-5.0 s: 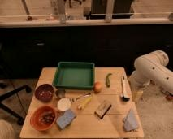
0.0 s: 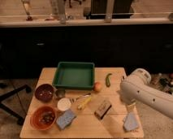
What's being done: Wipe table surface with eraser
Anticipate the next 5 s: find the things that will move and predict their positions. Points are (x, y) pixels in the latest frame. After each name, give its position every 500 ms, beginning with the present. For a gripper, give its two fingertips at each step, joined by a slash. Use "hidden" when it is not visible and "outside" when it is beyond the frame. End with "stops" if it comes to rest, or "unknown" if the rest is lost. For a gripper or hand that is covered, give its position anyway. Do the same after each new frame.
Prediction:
robot's right gripper: (129, 111)/(117, 92) (126, 114)/(113, 96) (122, 117)/(109, 99) (120, 118)/(106, 101) (118, 119)/(104, 103) (115, 119)/(101, 104) (113, 119)/(98, 104) (110, 118)/(95, 105) (109, 118)/(94, 104) (108, 117)/(93, 104) (107, 117)/(92, 104)

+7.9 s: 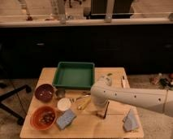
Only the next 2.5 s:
robot's right gripper: (98, 110)/(96, 108) (98, 110)/(96, 109) (98, 110)/(96, 109) (100, 112)/(93, 108) (104, 113)/(88, 104) (105, 112)/(88, 104)

